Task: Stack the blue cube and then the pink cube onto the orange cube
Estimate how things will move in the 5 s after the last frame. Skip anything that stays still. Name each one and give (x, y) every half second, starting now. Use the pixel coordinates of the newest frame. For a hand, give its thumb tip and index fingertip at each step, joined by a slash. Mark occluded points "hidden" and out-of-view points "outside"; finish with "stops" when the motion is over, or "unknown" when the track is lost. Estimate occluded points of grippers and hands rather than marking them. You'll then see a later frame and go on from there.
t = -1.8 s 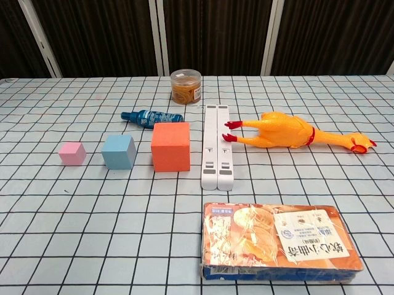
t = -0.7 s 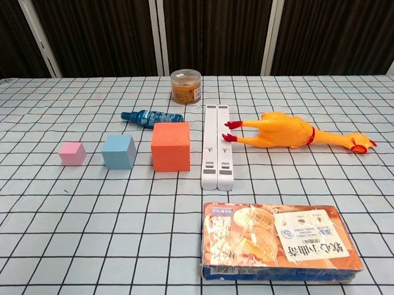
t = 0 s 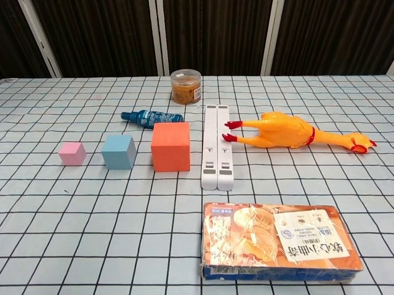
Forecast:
five-fingered robot hand: outside outside (33, 143)/(49, 106) (50, 155)/(65, 122) (66, 163)/(80, 133) (82, 163)/(97, 132) (96, 164)/(111, 130) (108, 166)/(123, 131) (114, 167)/(126, 134) (113, 165)/(124, 134) (115, 160)/(124, 134)

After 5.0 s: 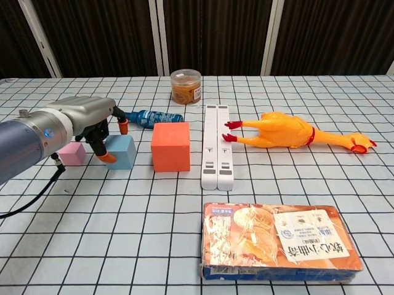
blue cube: (119, 152) (119, 150) (126, 136) (124, 111) (134, 102) (154, 110) (159, 115) (162, 119) stops
five-fingered robot hand: (115, 160)/(124, 134) (114, 157)/(123, 133) (121, 142)/(129, 119) (119, 116)/(126, 92) (129, 108)/(135, 82) (150, 114)/(156, 90) (157, 121)/(162, 96) (160, 125)/(165, 99) (160, 128)/(165, 103) stops

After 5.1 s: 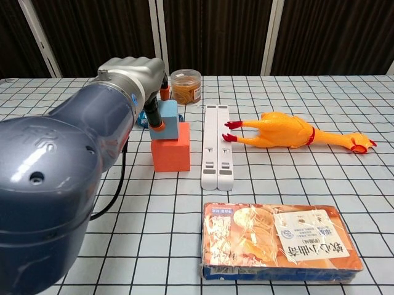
five-fingered robot hand: (163, 127)/(165, 101) (164, 127)/(166, 101) (164, 130)/(167, 103) (167, 129)/(170, 100) (159, 117)/(163, 83) (108, 85)/(117, 51) (58, 125)/(71, 96) (45, 143)/(59, 117) (51, 153)/(64, 129) (58, 158)/(69, 136) (62, 159)/(72, 138)

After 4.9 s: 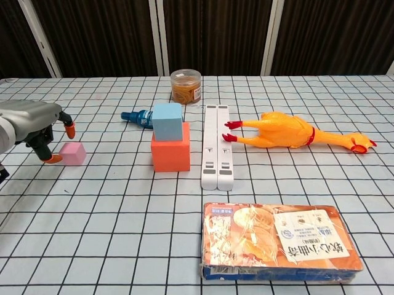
pink cube: (73, 154) (73, 154) (73, 154) (72, 155) (70, 156) (72, 141) (98, 112) (129, 90) (139, 84) (136, 86) (141, 92)
five-fingered robot hand: (61, 158)/(71, 138) (65, 161)/(76, 141) (66, 162)/(75, 143) (67, 162)/(74, 145) (67, 161)/(73, 145) (69, 147)/(74, 130) (96, 117)/(98, 99) (127, 94)/(127, 76) (139, 87)/(139, 70) (136, 89)/(136, 72) (140, 95)/(141, 78)

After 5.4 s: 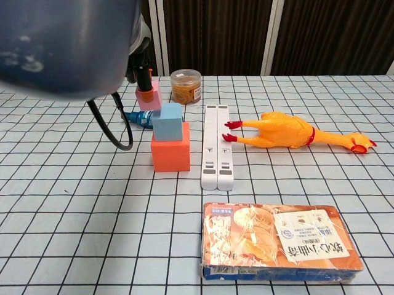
pink cube: (149, 96) (155, 96) (160, 98) (163, 99) (164, 99) (164, 101) (161, 100) (162, 98) (163, 95) (164, 97) (164, 100)
five-fingered robot hand: (148, 99)/(149, 82) (155, 99)/(155, 82) (159, 101)/(160, 84) (162, 103)/(163, 85) (163, 103)/(164, 85) (163, 104)/(163, 86) (160, 103)/(160, 85) (160, 102)/(161, 84) (160, 98)/(163, 81) (164, 99)/(166, 80) (162, 101)/(164, 81)

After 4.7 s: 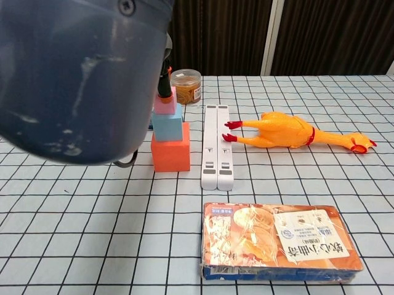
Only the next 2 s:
five-fingered robot hand: (167, 100)/(168, 81) (158, 100)/(161, 79) (151, 86)/(153, 63) (89, 38)/(98, 24) (52, 9)/(65, 0)

